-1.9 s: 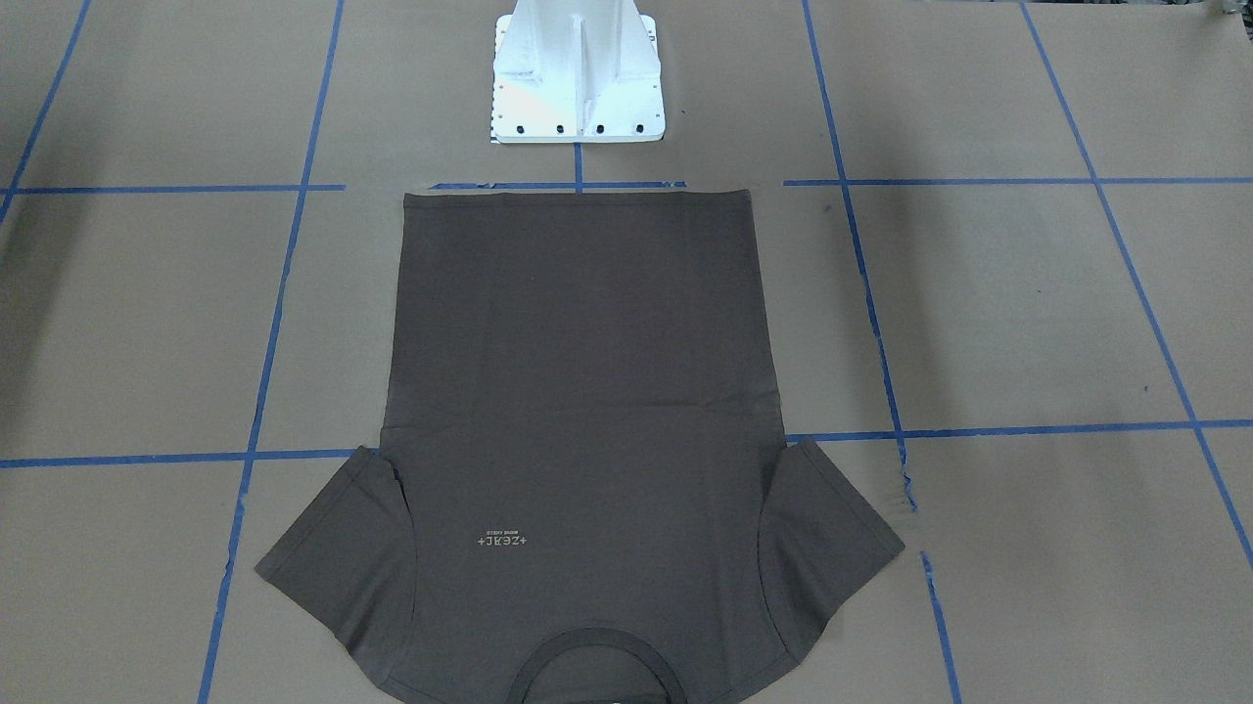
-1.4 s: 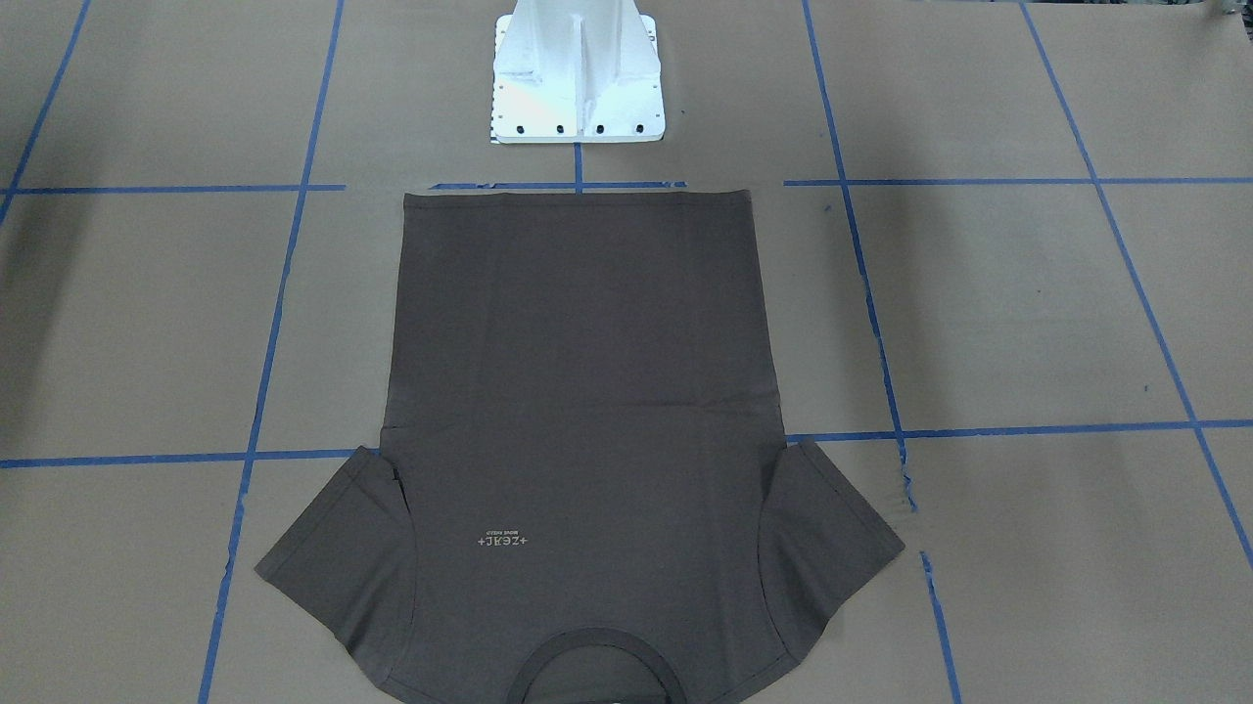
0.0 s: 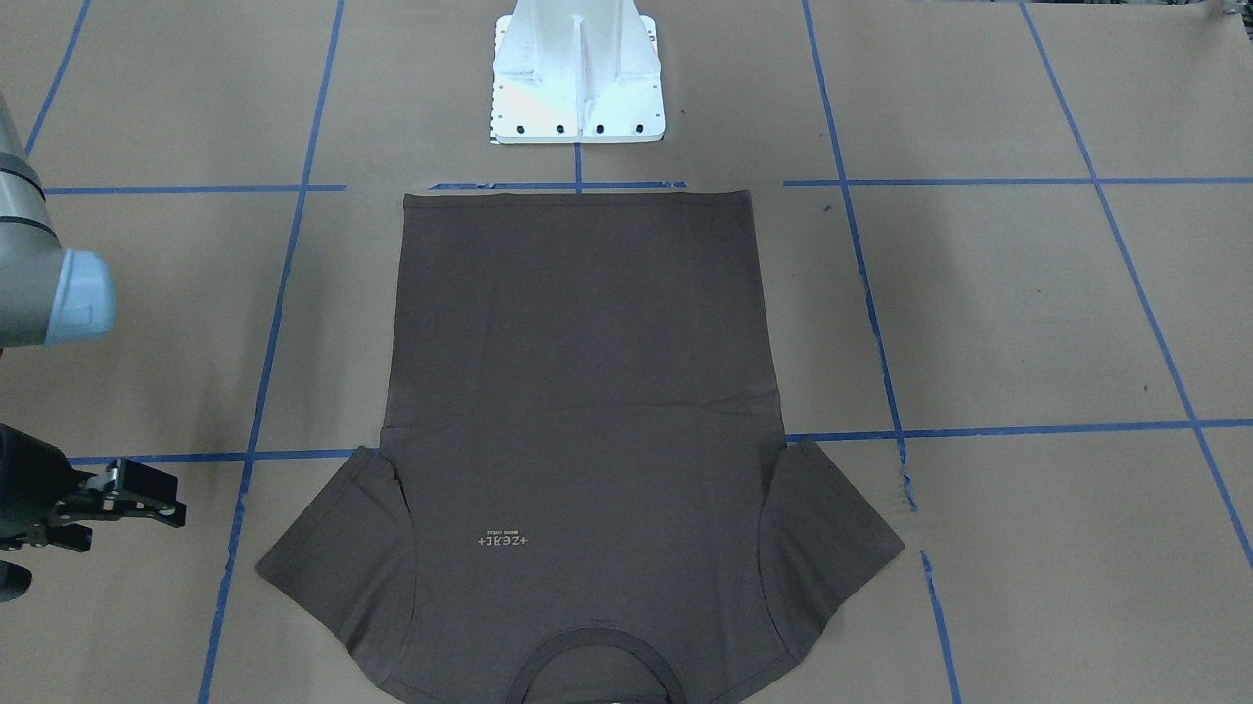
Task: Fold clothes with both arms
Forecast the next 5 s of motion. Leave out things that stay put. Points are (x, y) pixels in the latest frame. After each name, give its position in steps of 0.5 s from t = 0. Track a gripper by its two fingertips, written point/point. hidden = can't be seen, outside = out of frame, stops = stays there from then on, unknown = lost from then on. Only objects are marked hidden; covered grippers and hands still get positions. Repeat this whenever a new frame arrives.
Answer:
robot's right gripper: (181, 518)/(93, 541) (288, 547)/(208, 559) (311, 551)/(232, 560) (301, 557)/(226, 564) (299, 563)/(236, 568) (292, 567)/(261, 570) (284, 571)/(284, 571) (285, 569)/(272, 570) (302, 562)/(233, 570) (296, 567)/(245, 572) (283, 571)/(272, 572)

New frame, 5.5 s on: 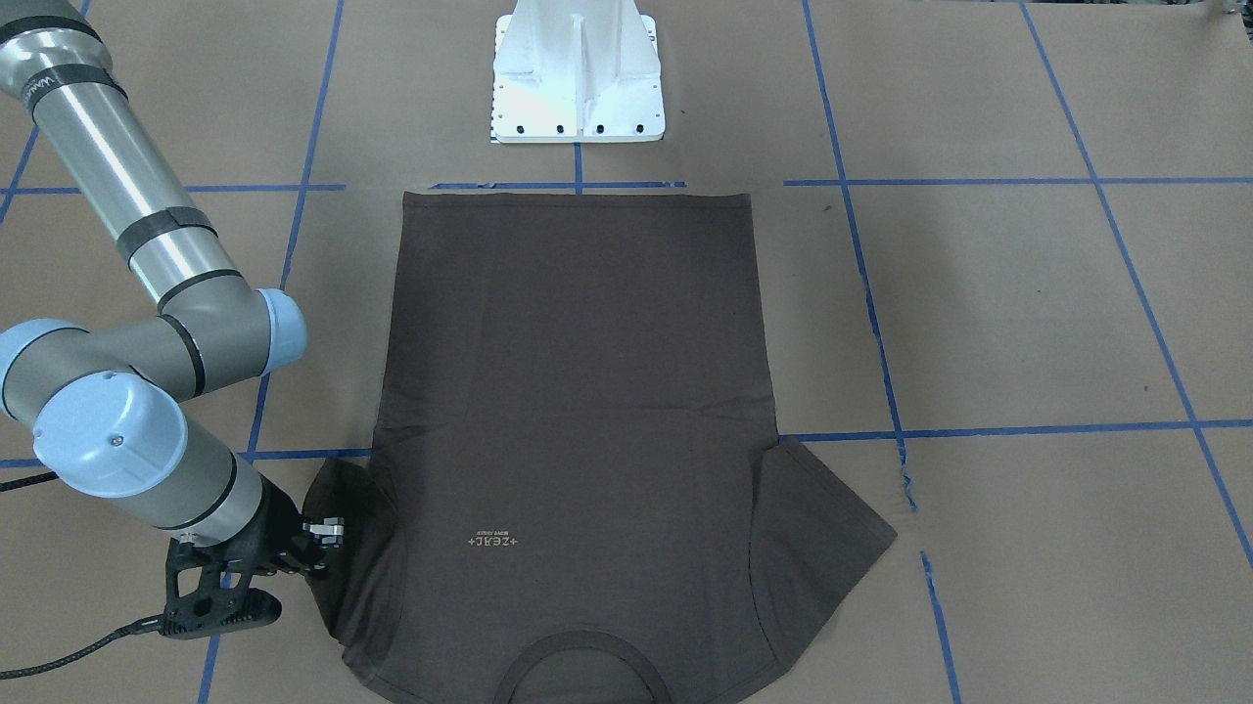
robot's left gripper: outside outside outside outside (1245, 379)/(1157, 359) (1047, 434)/(969, 424) (966, 511)/(894, 517) (921, 529)/(853, 539) (910, 528)/(844, 538) (898, 533)/(850, 540) (877, 538)/(858, 541)
robot's right gripper: (327, 572)/(325, 572) (441, 551)/(439, 552) (477, 534)/(476, 534) (484, 532)/(472, 535) (517, 503)/(446, 514) (444, 443)/(356, 448) (384, 402)/(296, 415) (386, 398)/(298, 411) stops

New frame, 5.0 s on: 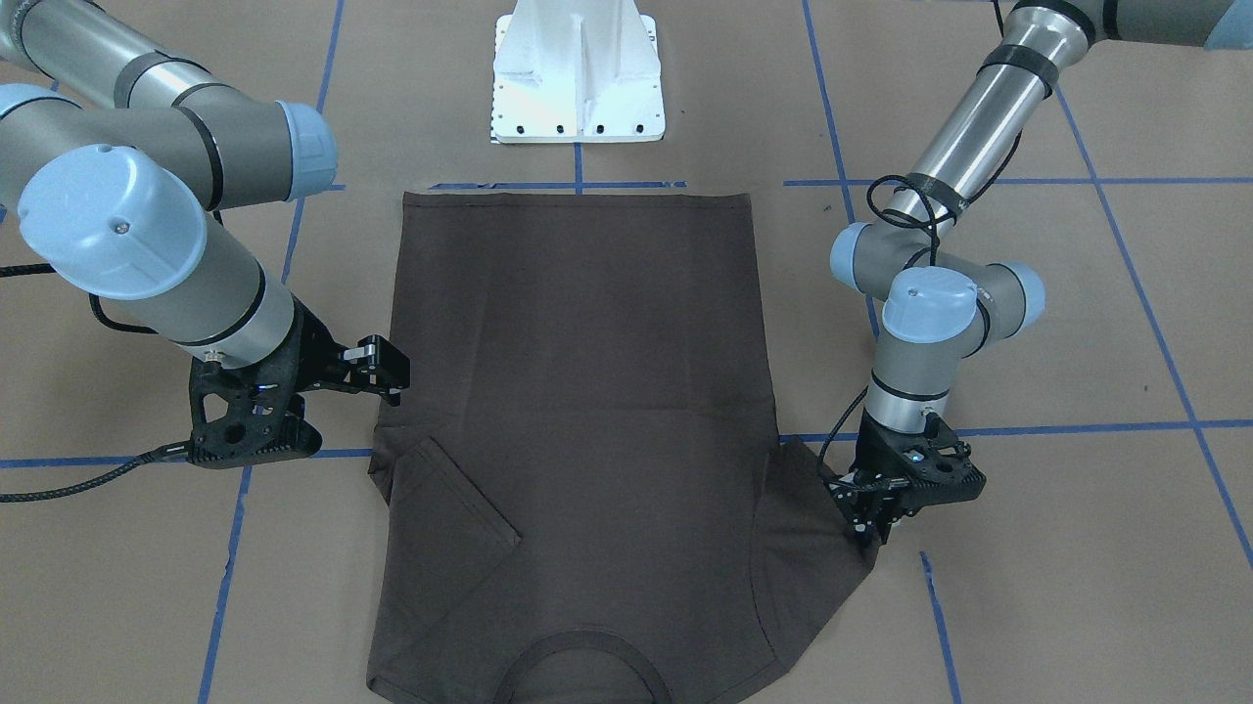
robot's left gripper: (880, 538)/(857, 541) (844, 538)/(842, 538) (763, 541)/(760, 542) (725, 557)/(722, 558) (700, 551)/(680, 555) (726, 494)/(653, 500) (793, 385)/(721, 384) (815, 335)/(742, 329) (808, 329)/(735, 321) stops
robot's right gripper: (395, 398)/(308, 411) (396, 397)/(309, 410) (392, 397)/(304, 411) (378, 398)/(290, 412) (375, 400)/(287, 413) (378, 386)/(292, 398) (425, 308)/(350, 308) (439, 217)/(377, 217) (436, 204)/(376, 200) (439, 201)/(388, 198) (424, 203)/(404, 201)

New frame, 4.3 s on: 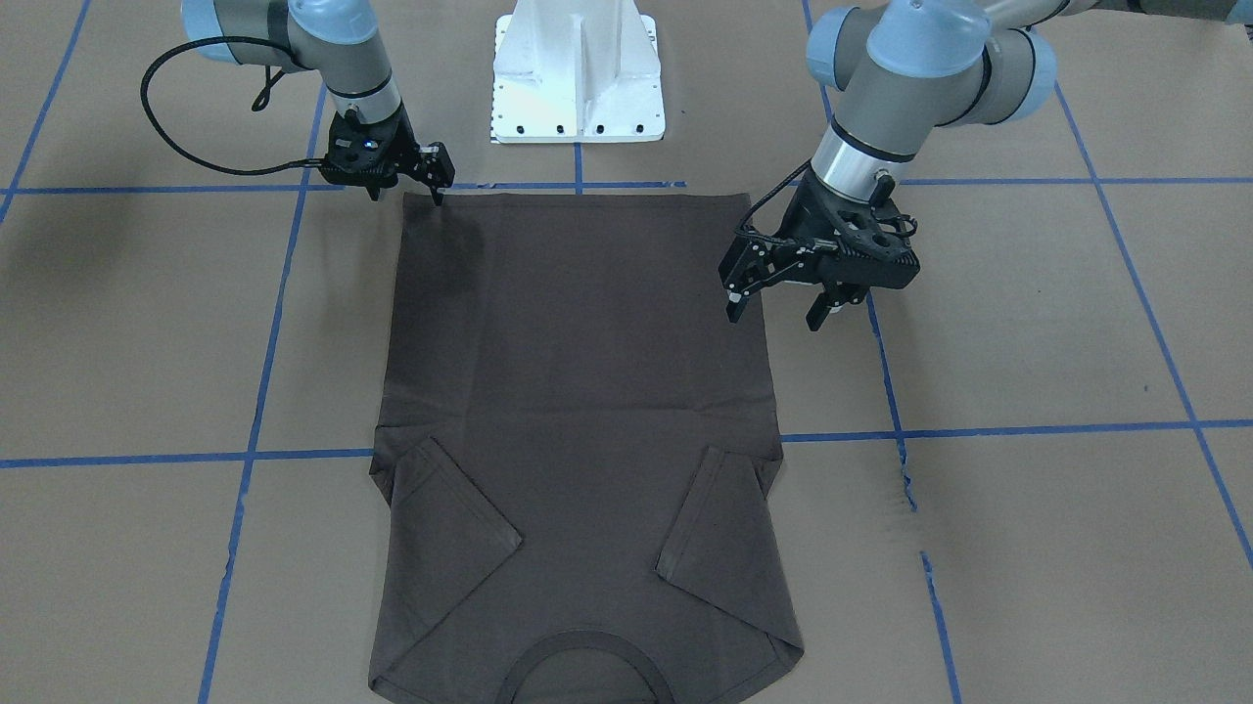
robot's left gripper: (807, 328)/(734, 320) (808, 328)/(735, 320) (808, 329)/(735, 320) (808, 329)/(735, 321) (806, 328)/(734, 320) (805, 328)/(732, 319) (804, 328)/(731, 319) (803, 326)/(730, 318) (773, 261)/(709, 260) (762, 203)/(711, 212) (755, 192)/(709, 206)
robot's right gripper: (439, 203)/(380, 199) (430, 203)/(400, 201) (421, 201)/(410, 200) (419, 199)/(417, 199) (420, 199)/(417, 199) (420, 208)/(404, 206) (414, 215)/(401, 213) (412, 210)/(411, 210) (420, 194)/(419, 194) stops

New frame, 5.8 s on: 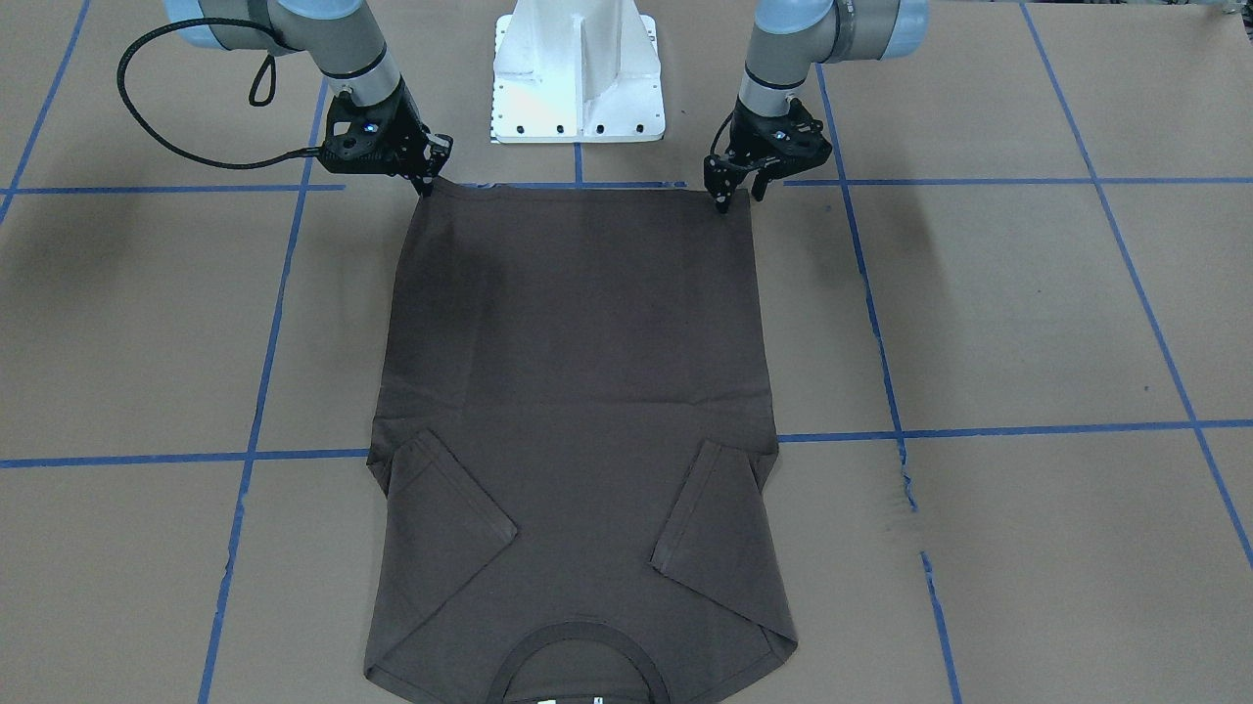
dark brown T-shirt: (576, 448) (576, 447) (576, 446) (581, 410) (590, 342) (595, 335) (599, 338) (602, 368) (604, 400) (605, 411) (605, 415)
robot's left gripper: (753, 200)/(721, 211) (742, 202)/(726, 207) (730, 198)/(729, 198) (726, 166)/(724, 166) (723, 77)/(722, 77) (712, 38)/(711, 38) (747, 108)/(745, 108) (777, 243)/(775, 244) (821, 344)/(820, 345) (831, 388)/(829, 389) (829, 416)/(827, 417)
robot's right gripper: (429, 194)/(427, 194) (428, 194)/(426, 194) (428, 193)/(426, 193) (430, 167)/(429, 167) (410, 118)/(409, 118) (397, 108)/(395, 109) (409, 186)/(408, 186) (405, 336)/(403, 335) (400, 447)/(399, 447) (424, 494)/(422, 494) (433, 507)/(431, 506)

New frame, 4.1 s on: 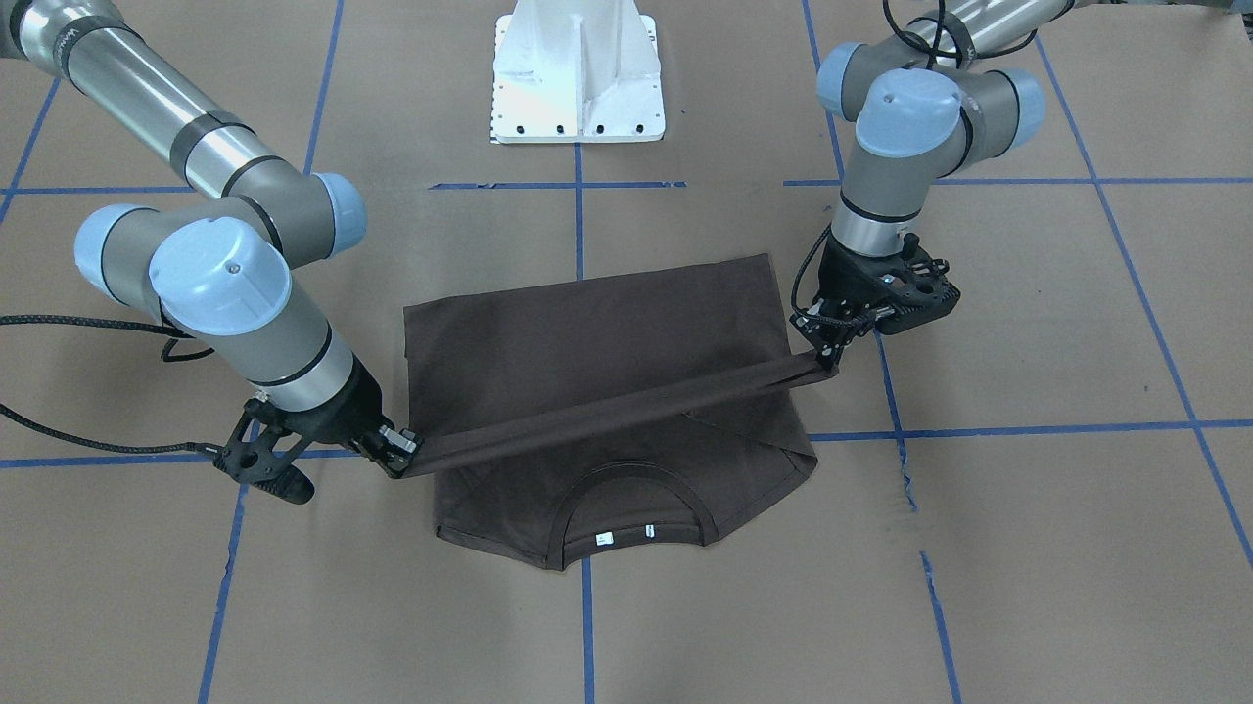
robot's left gripper: (827, 363)/(825, 363) (830, 397)/(828, 397) (831, 420)/(829, 421) (835, 425)/(833, 426) (832, 429)/(831, 429) (828, 430)/(822, 432) (827, 423)/(791, 436) (824, 403)/(765, 422) (815, 385)/(755, 401) stops
robot's right gripper: (402, 468)/(400, 468) (429, 499)/(427, 498) (432, 509)/(431, 509) (425, 520)/(423, 519) (424, 522)/(422, 521) (435, 518)/(433, 517) (466, 507)/(409, 492) (437, 412)/(370, 403) (449, 337)/(386, 335) (457, 342)/(394, 340) (449, 351)/(396, 348)

